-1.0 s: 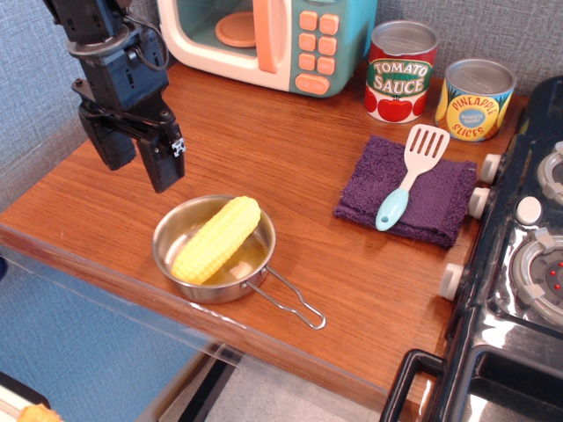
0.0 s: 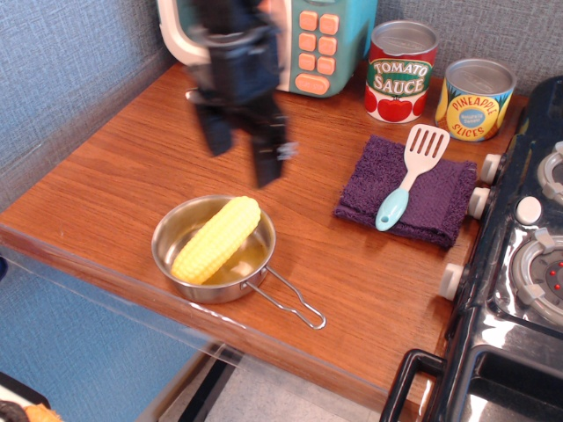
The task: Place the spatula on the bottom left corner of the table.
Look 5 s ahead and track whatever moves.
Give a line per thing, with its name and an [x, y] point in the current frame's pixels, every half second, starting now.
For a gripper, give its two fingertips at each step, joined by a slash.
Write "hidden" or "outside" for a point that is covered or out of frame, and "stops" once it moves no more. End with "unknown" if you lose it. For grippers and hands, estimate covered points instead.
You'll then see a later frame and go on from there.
white spatula with blue handle: [413, 177] [413, 177] [413, 177] [413, 177] [413, 177] [409, 170] [394, 134] [259, 98] [137, 111] [92, 153] [81, 173]
black robot gripper: [220, 151]/[267, 182] [332, 167]/[385, 197] [357, 191]/[413, 220] [355, 201]/[414, 229] [354, 209]/[407, 236] [360, 212]/[389, 224] [341, 175]/[369, 189] [205, 147]/[233, 158] [80, 150]/[106, 163] [35, 193]/[61, 206] [26, 215]/[52, 227]

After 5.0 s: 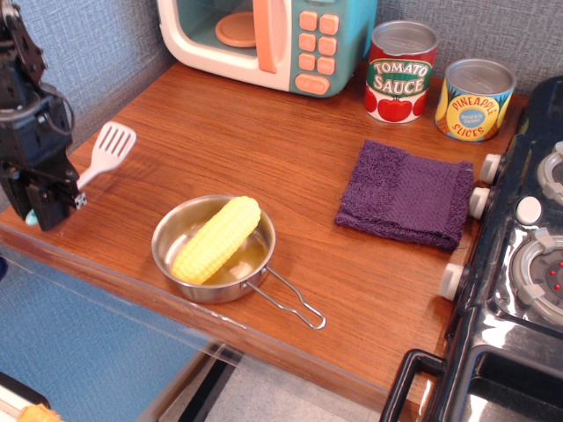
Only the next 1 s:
white spatula with blue handle: [81, 173] [86, 192] [86, 192]
black robot gripper: [26, 215]/[52, 227] [29, 207]/[74, 228] [58, 176]/[104, 204]

